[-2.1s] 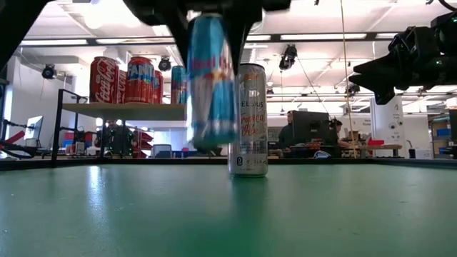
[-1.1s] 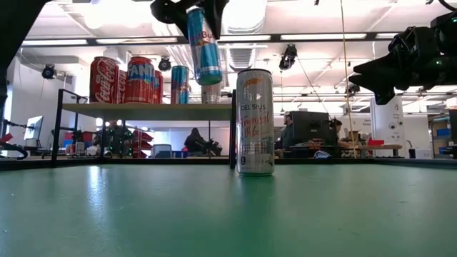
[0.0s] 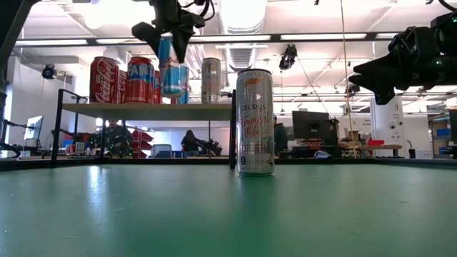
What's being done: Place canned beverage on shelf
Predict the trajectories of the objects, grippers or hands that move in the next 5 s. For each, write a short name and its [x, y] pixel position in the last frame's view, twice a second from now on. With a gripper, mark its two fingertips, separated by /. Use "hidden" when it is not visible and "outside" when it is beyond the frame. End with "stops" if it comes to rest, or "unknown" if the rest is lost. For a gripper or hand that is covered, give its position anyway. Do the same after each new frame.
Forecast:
blue Red Bull can: [171, 66] [171, 70] [171, 74] [172, 77] stops
robot's left gripper: [166, 66]/[180, 63] [167, 69]/[181, 67] [166, 73]/[179, 72] [167, 75]/[181, 74] [167, 76]/[181, 74] [164, 76]/[181, 74] [159, 71]/[184, 66] [164, 58]/[190, 52] [174, 40]/[198, 29] [186, 25]/[220, 7] [215, 55]/[260, 38]

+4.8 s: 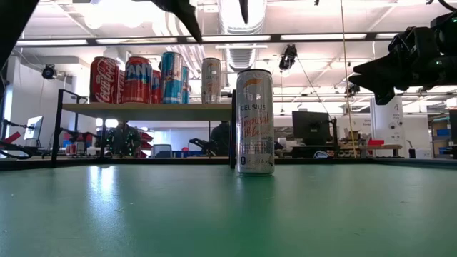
silver Celsius can: [255, 122] [255, 122] [255, 122] [255, 122] [250, 116] [237, 100] [226, 71] [216, 58] [209, 69] [209, 72] [208, 73]
robot's left gripper: [202, 42]/[243, 24] [226, 74]/[273, 62] [234, 87]/[281, 76] [234, 102]/[282, 97] [236, 109]/[273, 107] [229, 97]/[257, 96] [216, 44]/[240, 39] [206, 50]/[224, 45] [200, 61]/[217, 58] [199, 66]/[216, 63] [199, 66]/[216, 63]

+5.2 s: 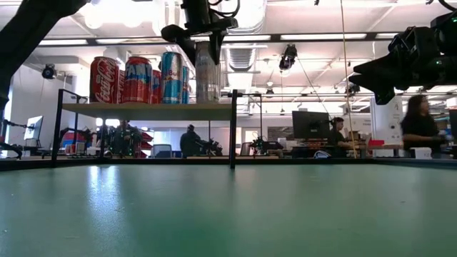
robot's left gripper: [198, 67]/[215, 64] [197, 68]/[214, 66] [196, 68]/[217, 65] [191, 64]/[214, 61] [186, 52]/[209, 46] [175, 37]/[197, 29] [118, 39]/[141, 32] [75, 66]/[99, 54] [123, 81]/[133, 71] [127, 96]/[137, 85] [123, 95]/[129, 80]

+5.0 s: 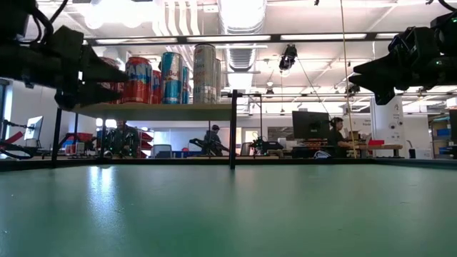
robot's left gripper: [123, 95]/[129, 80] [136, 68]/[145, 50] [156, 39]/[176, 25] [172, 42]/[196, 32] [189, 45]/[211, 38] [193, 48]/[214, 44] [192, 59]/[213, 57] [196, 60]/[215, 57] [198, 59]/[216, 56] [195, 59]/[215, 55] [192, 58]/[211, 55]

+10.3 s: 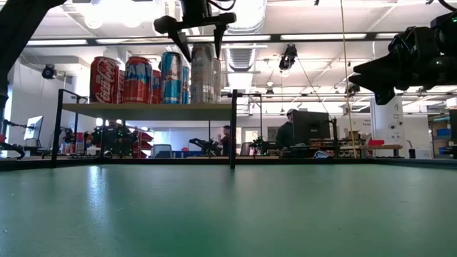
robot's left gripper: [192, 62]/[217, 58] [193, 62]/[219, 58] [192, 62]/[218, 58] [196, 61]/[221, 57] [196, 61]/[221, 57] [195, 61]/[217, 58] [197, 61]/[214, 59] [196, 61]/[214, 58] [194, 62]/[217, 59] [190, 58]/[220, 55] [180, 33]/[207, 25]

